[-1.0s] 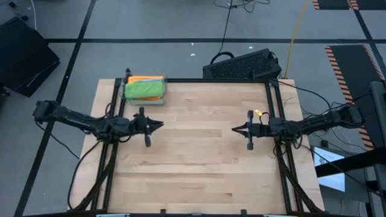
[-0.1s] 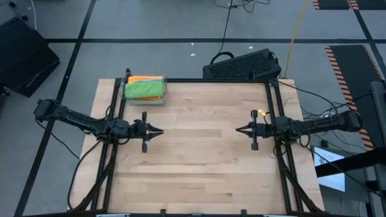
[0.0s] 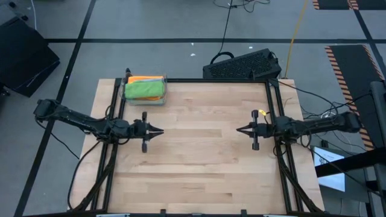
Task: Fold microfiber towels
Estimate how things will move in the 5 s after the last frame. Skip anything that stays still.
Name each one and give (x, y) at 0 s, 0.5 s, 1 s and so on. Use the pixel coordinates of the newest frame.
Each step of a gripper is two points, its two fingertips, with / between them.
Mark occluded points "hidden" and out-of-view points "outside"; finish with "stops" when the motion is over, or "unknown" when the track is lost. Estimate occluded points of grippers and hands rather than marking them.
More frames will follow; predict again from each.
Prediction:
robot's left gripper: (164, 132)/(164, 133) (160, 133)/(160, 134) (158, 136)/(158, 136) (154, 135)/(154, 135) (152, 135)/(152, 135) (150, 134)/(150, 134) (150, 135)/(150, 135) (151, 132)/(151, 132) (152, 131)/(151, 131) stops

